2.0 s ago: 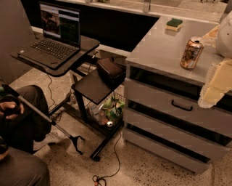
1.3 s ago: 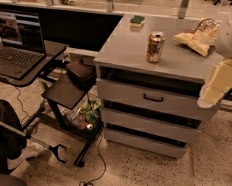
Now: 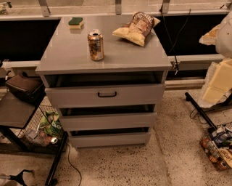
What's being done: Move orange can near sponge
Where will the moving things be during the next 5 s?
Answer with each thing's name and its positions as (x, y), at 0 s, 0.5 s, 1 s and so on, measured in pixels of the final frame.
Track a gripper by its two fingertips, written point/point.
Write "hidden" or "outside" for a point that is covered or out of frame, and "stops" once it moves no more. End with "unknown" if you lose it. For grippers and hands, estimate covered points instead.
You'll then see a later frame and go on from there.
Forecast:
orange can: (96, 45) (98, 70) (101, 83) (105, 91) (108, 98) stops
robot gripper with yellow fingers: (204, 104)/(201, 41) (204, 104)/(201, 40) (200, 104)/(198, 42) (194, 105)/(193, 44) (189, 105)/(189, 46) (172, 110)/(176, 56) (154, 112)/(162, 60) (138, 112)/(150, 62) (128, 112)/(142, 65) (119, 113)/(134, 69) (113, 114)/(131, 69)

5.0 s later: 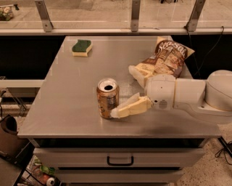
orange can: (108, 98) (108, 98) (108, 98) (108, 96) (107, 95) (106, 95) (105, 94) (115, 76) (123, 54) (125, 40) (118, 36)
robot gripper with yellow fingers: (113, 114)/(131, 69) (109, 113)/(127, 67) (106, 114)/(123, 69) (103, 104)/(113, 76) (102, 99)/(109, 79) (101, 98)/(109, 78) (100, 97)/(108, 77) (110, 78)/(118, 61) (118, 54)/(127, 41) (120, 38)/(128, 27) (113, 34)/(120, 25)

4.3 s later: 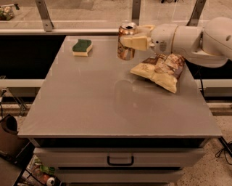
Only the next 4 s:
orange can: (127, 41) (120, 38) (114, 34) (107, 33) (103, 36) (101, 37) (100, 39) stops
robot gripper with yellow fingers: (122, 40)/(130, 28) (115, 36)/(123, 26) (108, 31)/(115, 23) (102, 30)/(108, 23) (96, 33)/(103, 26) (95, 35)/(102, 28) (93, 37)/(100, 30) stops

